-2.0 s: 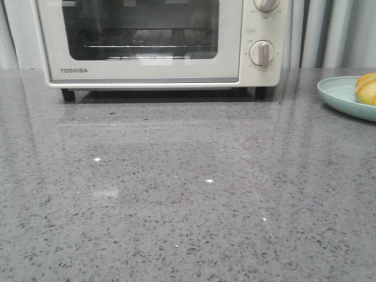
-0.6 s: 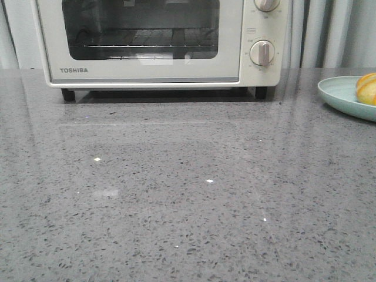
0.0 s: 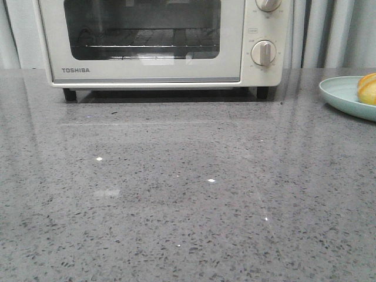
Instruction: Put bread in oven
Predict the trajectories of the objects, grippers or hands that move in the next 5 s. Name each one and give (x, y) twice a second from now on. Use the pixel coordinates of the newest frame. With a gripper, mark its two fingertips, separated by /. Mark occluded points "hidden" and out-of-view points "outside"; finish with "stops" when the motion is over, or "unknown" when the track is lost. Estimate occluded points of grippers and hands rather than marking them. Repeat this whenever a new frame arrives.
toaster oven door with glass window: (141, 32) (141, 32) (141, 32) (141, 32) (141, 32) (141, 32) (140, 35) (138, 50) (137, 101) stops
left gripper: outside outside outside outside outside outside outside outside (73, 128)/(76, 94) (54, 67)/(61, 54) outside

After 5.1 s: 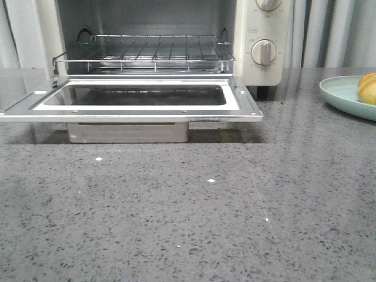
golden croissant: (370, 89) (370, 89) (369, 87) hidden hidden (142, 23) (146, 35) stops
right gripper: outside outside outside outside outside (162, 41)/(179, 26) (156, 53)/(186, 31) outside outside outside outside

